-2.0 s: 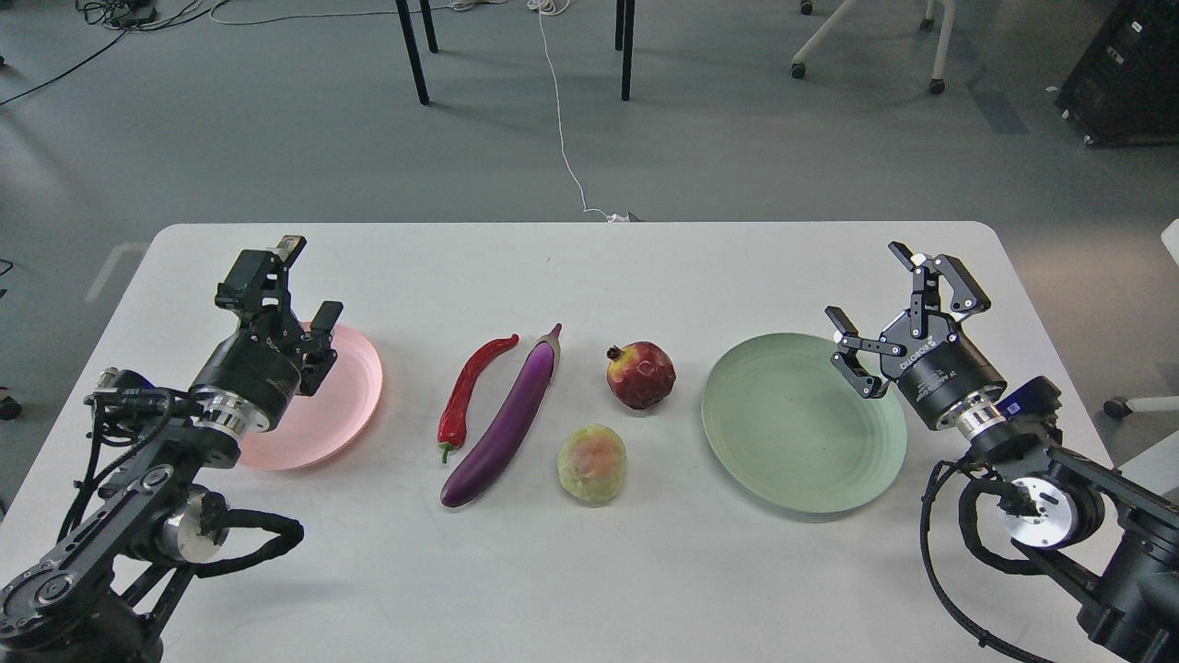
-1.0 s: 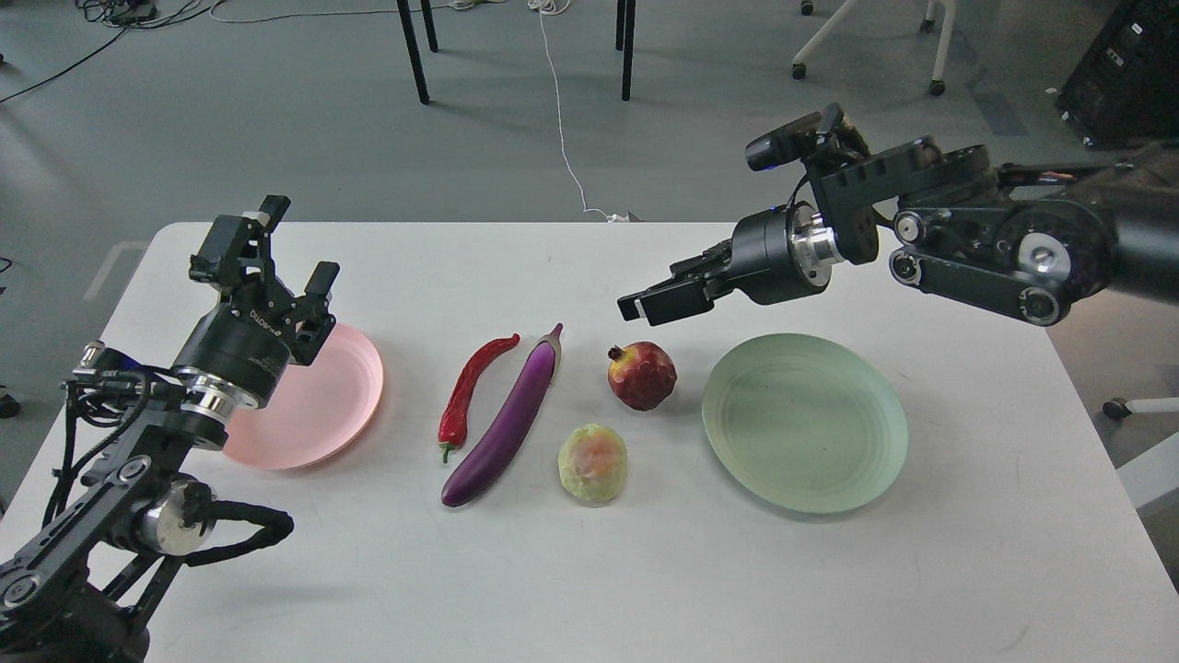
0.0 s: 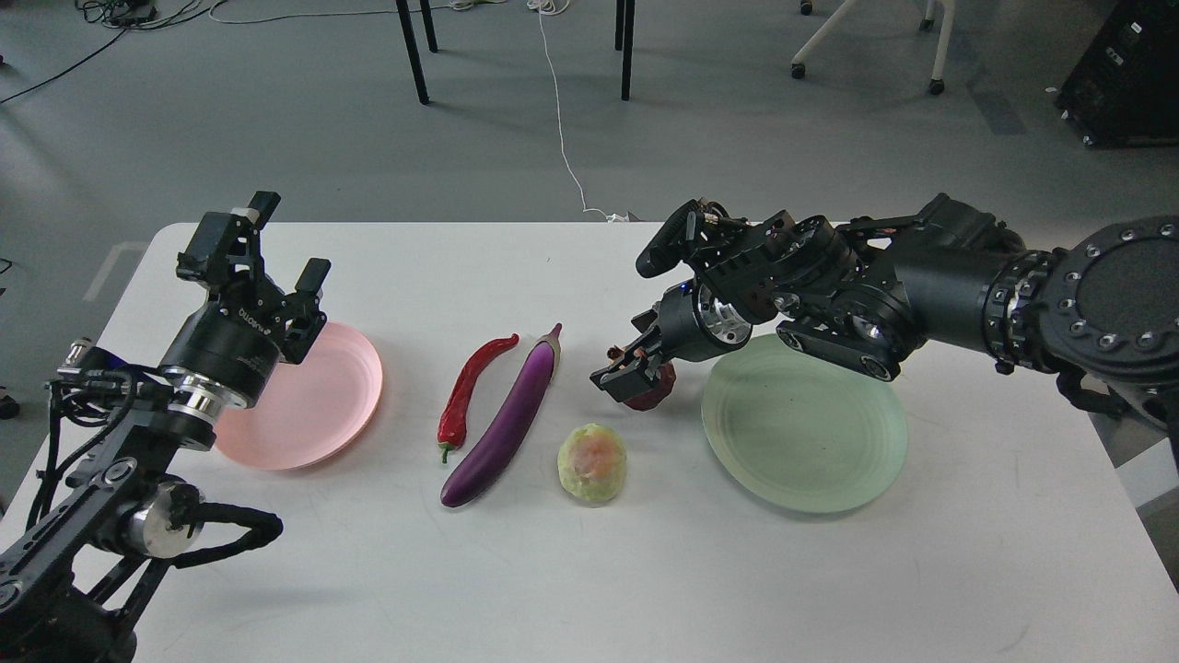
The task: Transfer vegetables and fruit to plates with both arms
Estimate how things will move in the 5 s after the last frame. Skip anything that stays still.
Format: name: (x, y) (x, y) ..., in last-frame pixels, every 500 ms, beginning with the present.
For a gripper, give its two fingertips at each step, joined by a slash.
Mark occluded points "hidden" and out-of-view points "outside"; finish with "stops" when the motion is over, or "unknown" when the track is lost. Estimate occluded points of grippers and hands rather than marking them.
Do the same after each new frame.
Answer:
red pomegranate: (641, 376) (641, 376) (686, 309) (802, 344) (812, 358) (812, 359) hidden hidden hidden hidden (807, 357)
yellow-green peach: (593, 462) (593, 462) (593, 462) (593, 462) (593, 462) (593, 462) (593, 462) (593, 462) (593, 462) (602, 451) (654, 389)
robot's left gripper: (269, 196)/(321, 257) (266, 195)/(318, 256) (262, 191)/(315, 253) (266, 191)/(319, 253) (265, 189)/(318, 251) (265, 190)/(318, 252) (255, 197)/(308, 259) (244, 197)/(298, 259) (242, 196)/(296, 258) (238, 195)/(292, 257) (230, 190)/(285, 252)
robot's right gripper: (599, 381)/(638, 330) (620, 383)/(641, 355) (656, 307)/(675, 285) (808, 346)/(830, 325) (795, 369)/(838, 330) (601, 377)/(639, 326) (572, 448)/(604, 390) (583, 459)/(615, 403) (574, 465)/(603, 420) (576, 458)/(593, 434) (568, 396)/(585, 370)

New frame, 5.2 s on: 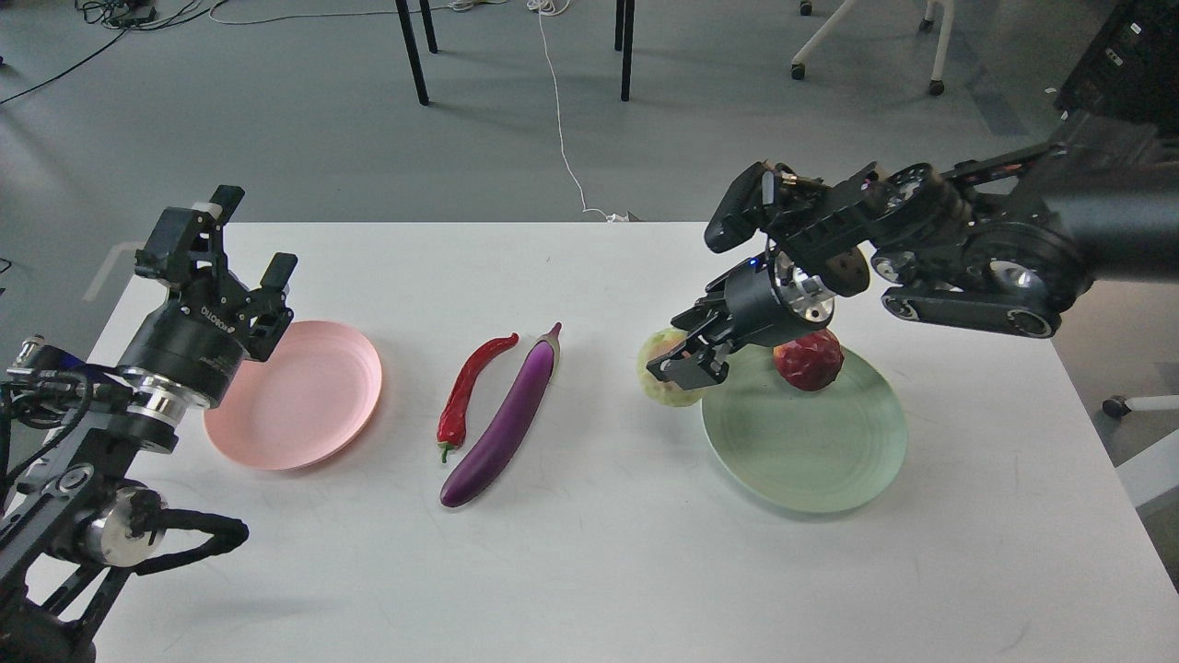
yellow-green peach: (672, 367) (782, 405) (795, 424) stops
red chili pepper: (470, 390) (470, 390) (470, 390) (470, 390) (470, 390) (470, 390) (470, 390) (435, 387) (361, 389) (287, 390) (287, 394)
robot's left gripper: (232, 189)/(287, 252) (237, 184)/(292, 247) (235, 181)/(292, 244) (291, 182)/(327, 241) (501, 340)/(452, 302) (502, 364)/(465, 334) (483, 383)/(456, 363) (466, 371)/(460, 366) (344, 300)/(334, 295) (300, 364)/(246, 346) (429, 330)/(376, 302)
robot's right gripper: (657, 367)/(673, 340) (784, 414)/(811, 378) (751, 383)/(791, 338) (795, 153)/(779, 226) (974, 214)/(900, 276) (983, 217)/(909, 280) (983, 220)/(910, 283) stops

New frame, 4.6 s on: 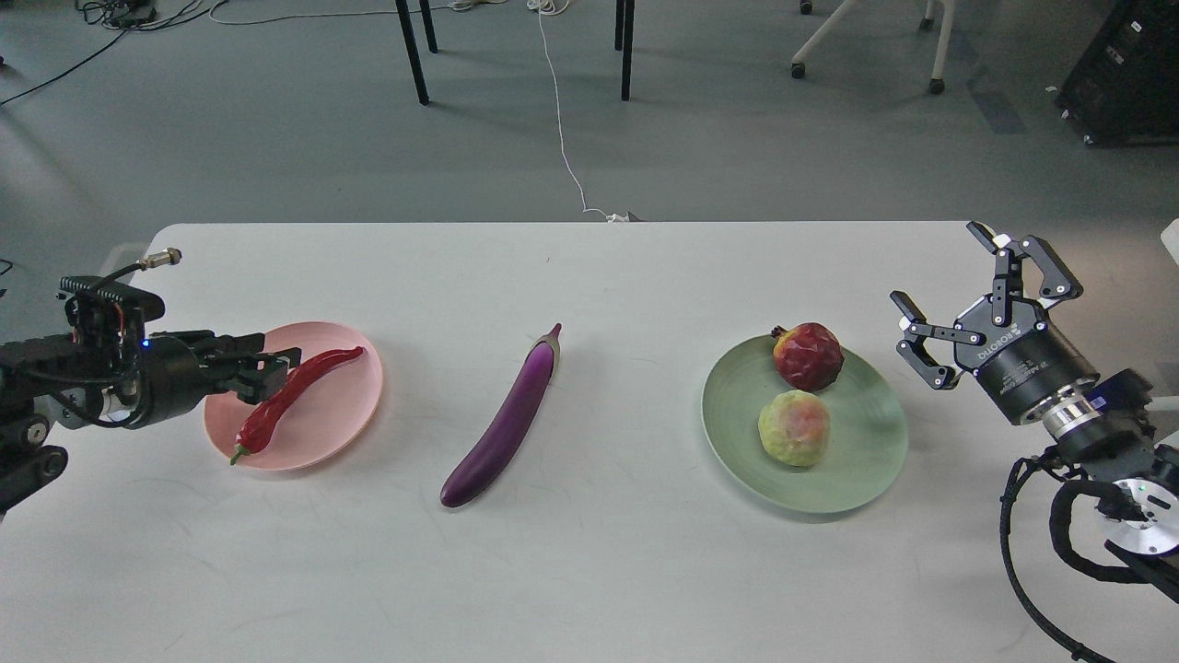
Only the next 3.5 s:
purple eggplant: (505, 420) (505, 420) (505, 420) (505, 420) (452, 389) (327, 394) (293, 402) (292, 407)
robot's left gripper: (302, 359)/(247, 341) (492, 345)/(440, 316) (544, 400)/(493, 373) (535, 418)/(513, 409) (484, 391)/(474, 387) (331, 391)/(300, 379) (307, 383)/(241, 362) (339, 176)/(309, 219)
robot's right gripper: (974, 223)/(901, 286) (976, 222)/(903, 284) (983, 219)/(909, 281) (984, 220)/(910, 282) (987, 217)/(912, 279) (979, 214)/(905, 277) (980, 212)/(906, 275) (994, 160)/(917, 226)

